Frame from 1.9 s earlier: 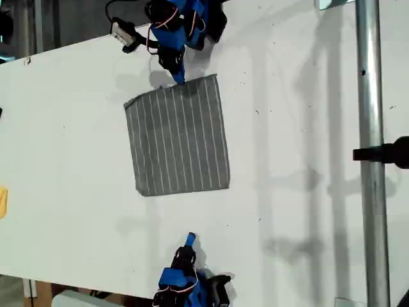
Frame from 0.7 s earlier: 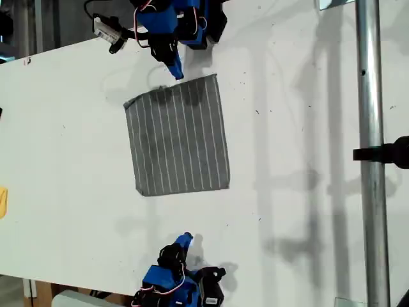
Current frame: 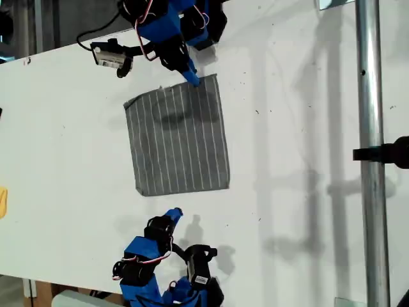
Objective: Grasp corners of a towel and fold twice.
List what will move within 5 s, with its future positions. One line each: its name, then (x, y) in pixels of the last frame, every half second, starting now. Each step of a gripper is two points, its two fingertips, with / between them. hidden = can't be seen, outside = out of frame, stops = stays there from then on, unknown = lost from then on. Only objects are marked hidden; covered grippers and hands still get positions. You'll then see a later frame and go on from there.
robot's left gripper: (178, 209)/(178, 209) (180, 210)/(180, 209) (187, 209)/(187, 209) (188, 209)/(188, 208) (188, 209)/(189, 209) (189, 209)/(189, 209) (190, 200)/(194, 188) (213, 182)/(220, 169) (223, 180)/(230, 167) (223, 186)/(224, 185) (221, 196)/(221, 196)
robot's right gripper: (191, 65)/(193, 74) (202, 54)/(209, 77) (209, 62)/(212, 89) (201, 68)/(202, 93) (204, 74)/(206, 87) (208, 82)/(208, 82) (208, 83)/(208, 84) (208, 84)/(208, 84) (208, 84)/(208, 84) (208, 85)/(208, 85) (211, 93)/(211, 93)

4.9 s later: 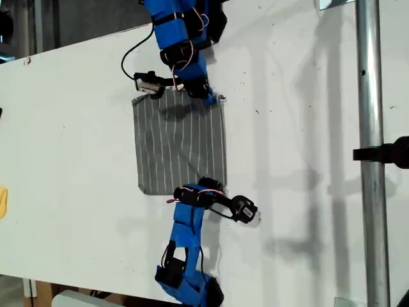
grey striped towel: (180, 141) (196, 154) (199, 157) (187, 154) (184, 152) (185, 152) (185, 153) (184, 153) (184, 149) stops
robot's left gripper: (221, 194)/(221, 194) (221, 214)/(221, 213) (210, 216)/(211, 215) (173, 206)/(173, 205) (162, 200)/(163, 199) (175, 199)/(176, 199) (179, 204)/(179, 204) stops
robot's right gripper: (210, 90)/(210, 90) (235, 109)/(235, 109) (230, 110)/(230, 110) (188, 84)/(188, 84) (182, 84)/(182, 84) (199, 102)/(199, 113) (204, 108)/(204, 120) (200, 115)/(200, 116) (195, 99)/(195, 99) (192, 97)/(192, 97) (190, 97)/(190, 97)

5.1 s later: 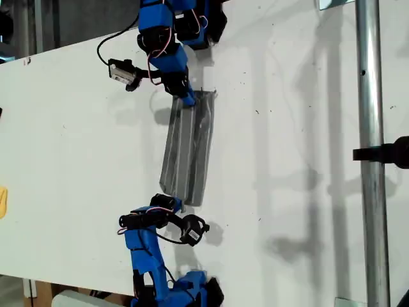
grey striped towel: (186, 147) (180, 146) (179, 145) (179, 144) (180, 143) (179, 144) (179, 144) (179, 144) (178, 153) (182, 145) (193, 129)
robot's left gripper: (179, 207)/(179, 206) (162, 201)/(162, 201) (152, 198)/(152, 198) (165, 196)/(166, 193) (179, 196)/(180, 192) (169, 207)/(174, 191) (176, 233)/(180, 219) (202, 241)/(205, 230) (205, 241)/(207, 232) (206, 241)/(207, 235) (206, 237)/(208, 232)
robot's right gripper: (190, 98)/(190, 98) (168, 93)/(168, 93) (151, 86)/(151, 86) (187, 91)/(187, 91) (188, 91)/(188, 91) (190, 86)/(187, 99) (205, 55)/(198, 80) (194, 64)/(187, 91) (190, 86)/(188, 110) (187, 96)/(187, 96) (185, 107)/(185, 107)

